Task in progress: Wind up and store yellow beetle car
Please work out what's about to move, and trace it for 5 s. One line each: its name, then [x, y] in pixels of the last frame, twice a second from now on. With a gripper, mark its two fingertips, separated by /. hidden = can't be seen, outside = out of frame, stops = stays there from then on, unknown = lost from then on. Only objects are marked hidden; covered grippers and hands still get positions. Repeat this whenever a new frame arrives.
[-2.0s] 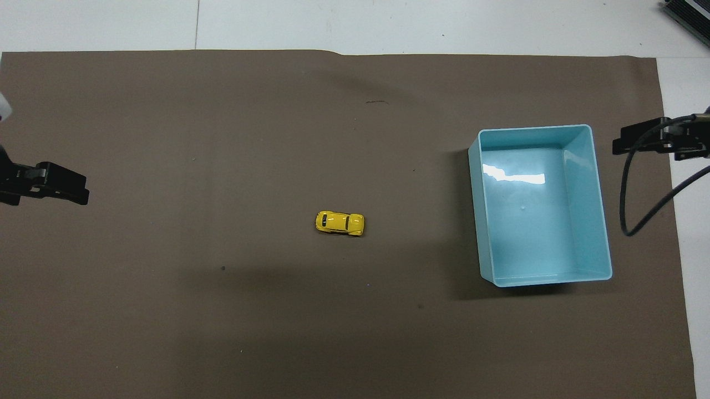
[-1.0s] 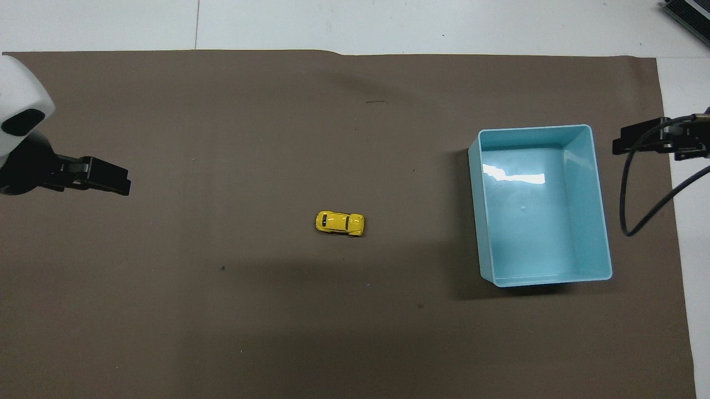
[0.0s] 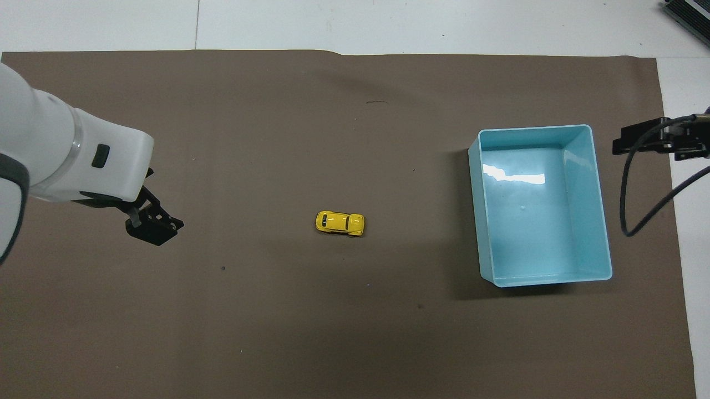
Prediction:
yellow beetle toy car: [339, 223] [339, 223] [339, 223] [339, 223] [340, 223] [340, 223] [340, 222] [311, 217] [276, 212] [255, 209] [293, 212]
robot's left gripper: [173, 223]/[144, 175] [223, 215]/[209, 167] [281, 219]/[275, 176] [320, 237]/[317, 196] [337, 242]/[335, 203] [338, 228]/[336, 210] [337, 228]/[335, 210] [306, 223]/[305, 205] [267, 217]/[267, 199] [244, 213]/[244, 196] [235, 221]/[235, 186]

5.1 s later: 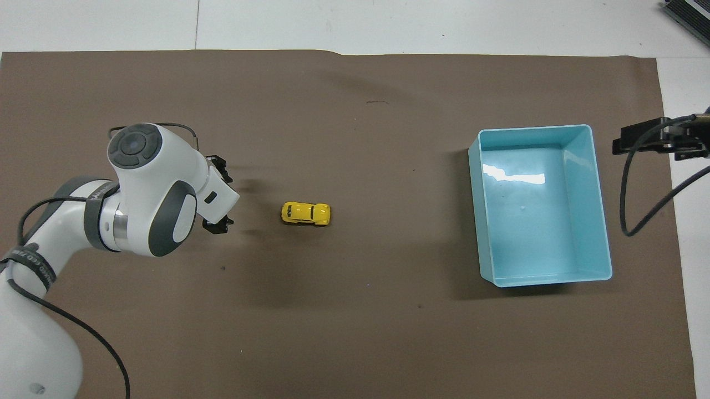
yellow beetle toy car: [306, 213] [437, 224] [447, 223] stops
robot's left gripper: [227, 218]/[225, 179] [212, 199]/[201, 160] [174, 173]/[138, 144] [140, 148]/[86, 146] [63, 170]/[0, 175] [54, 179]/outside [42, 182]/outside stops
robot's right gripper: [677, 152]/[619, 147] [677, 152]/[619, 147] [677, 152]/[619, 147] [677, 152]/[618, 147] [680, 171]/[621, 166] [671, 176]/[614, 188] [614, 149]/[579, 198] [570, 158]/[559, 215] [520, 173]/[513, 224] [482, 190]/[478, 236] [457, 201]/[455, 243]

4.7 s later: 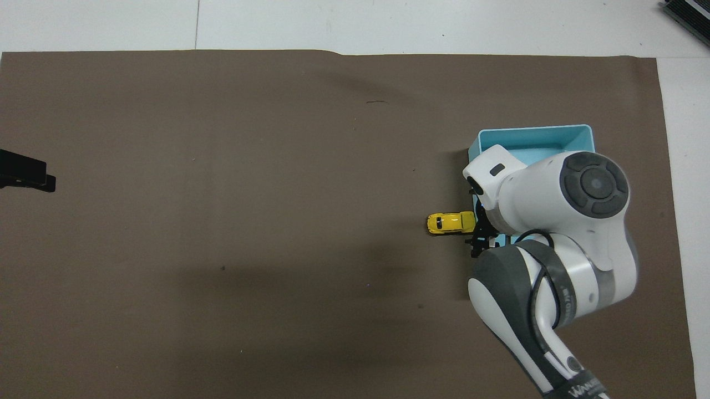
yellow beetle toy car: [451, 223] [451, 223] [451, 223] [451, 223] [431, 198] [439, 190] [492, 197] [540, 207] [543, 217] [538, 219] [533, 220]
robot's right gripper: [474, 194]/[471, 239] [454, 203]/[452, 244] [450, 208]/[448, 244] [450, 214]/[450, 231] [431, 185]/[429, 203] [435, 178]/[434, 198] [500, 181]/[501, 201] [541, 197]/[544, 216] [544, 206]/[546, 224] [538, 210]/[540, 227] [533, 210]/[534, 227]

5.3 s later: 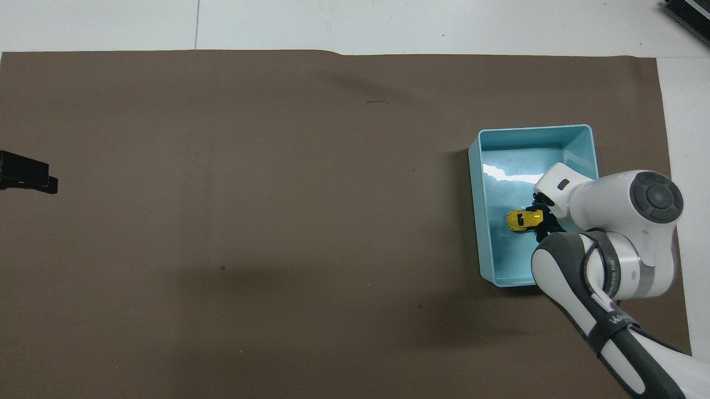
robot's right gripper: [531, 209]/[532, 226] [529, 199]/[532, 231] [540, 184]/[539, 225] [573, 166]/[555, 207] [614, 164]/[570, 188] [624, 161]/[570, 167] [630, 164]/[576, 166] [638, 165]/[583, 165] stops

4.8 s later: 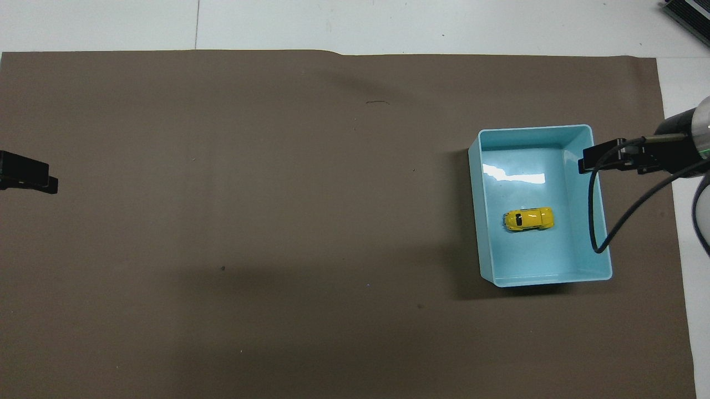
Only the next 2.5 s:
robot's right gripper: [639, 166]/[583, 166] [640, 167]/[585, 169] [634, 171]/[588, 198] [600, 174]/[575, 216] [578, 174]/[563, 216] [595, 172]/[568, 208]

